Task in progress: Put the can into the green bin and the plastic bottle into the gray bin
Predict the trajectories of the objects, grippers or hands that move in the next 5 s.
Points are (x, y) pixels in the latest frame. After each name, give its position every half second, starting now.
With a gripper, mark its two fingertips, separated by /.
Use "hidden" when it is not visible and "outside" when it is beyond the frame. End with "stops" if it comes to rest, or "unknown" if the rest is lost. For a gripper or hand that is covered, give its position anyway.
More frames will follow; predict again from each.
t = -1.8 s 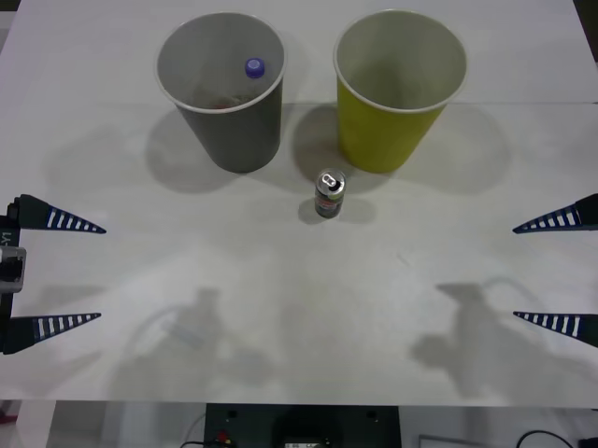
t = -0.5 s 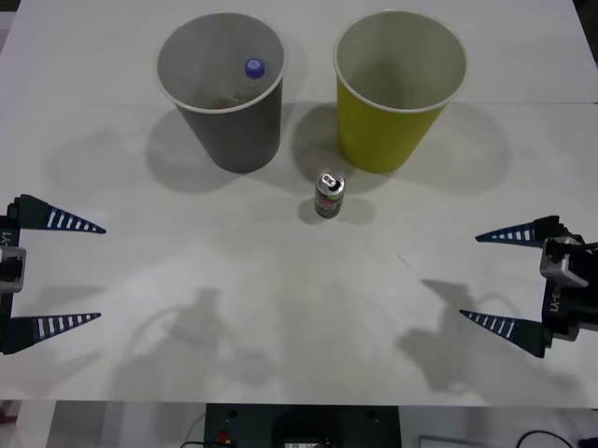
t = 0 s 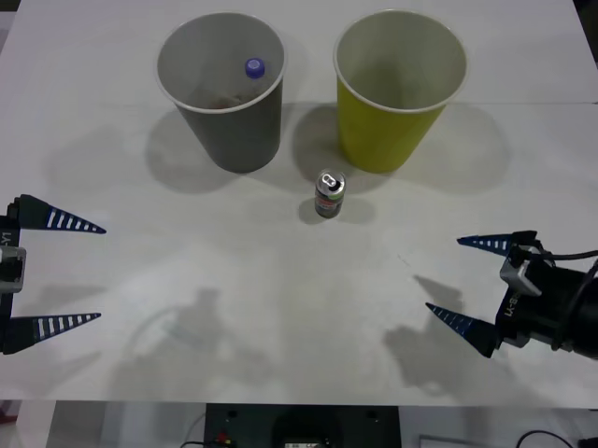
robot's right gripper: (432, 303)/(460, 243) (397, 286)/(440, 242) (370, 269)/(423, 240) (346, 257)/(397, 234) (323, 242)/(374, 222) (308, 230)/(359, 212) (300, 219)/(351, 202) (296, 204)/(346, 189) (291, 193)/(342, 180) (305, 190)/(327, 184) (314, 188)/(318, 187)

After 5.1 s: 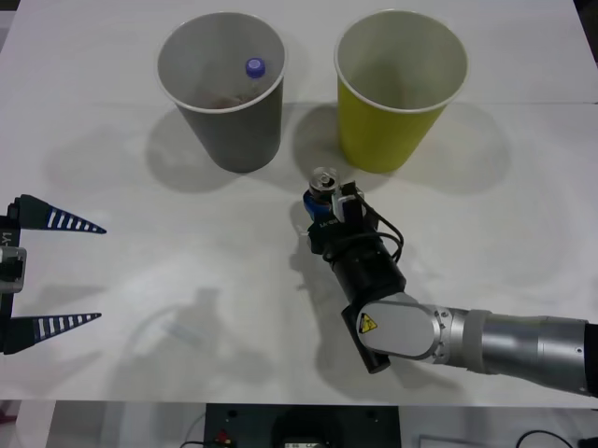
black soda can: (323, 193) (334, 192) (368, 189) (404, 186) (432, 162) (459, 133) (462, 98) (429, 55) (413, 33) hidden hidden
robot's right gripper: (315, 188)/(319, 187) (323, 187)/(327, 185) (343, 190)/(346, 186) (387, 185)/(389, 182) (413, 179)/(416, 177) (450, 149)/(453, 146) (446, 100)/(450, 97) (410, 55)/(414, 52) (396, 36)/(406, 27) (379, 56)/(425, 14) (405, 48)/(447, 3)

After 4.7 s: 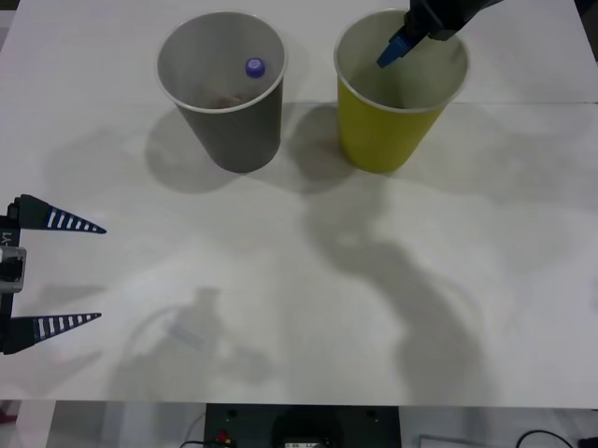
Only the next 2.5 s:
robot's right gripper: (383, 57)/(427, 15) (414, 54)/(456, 6) (450, 107)/(481, 53) (469, 165)/(486, 102) (494, 208)/(499, 139) (511, 245)/(511, 176)

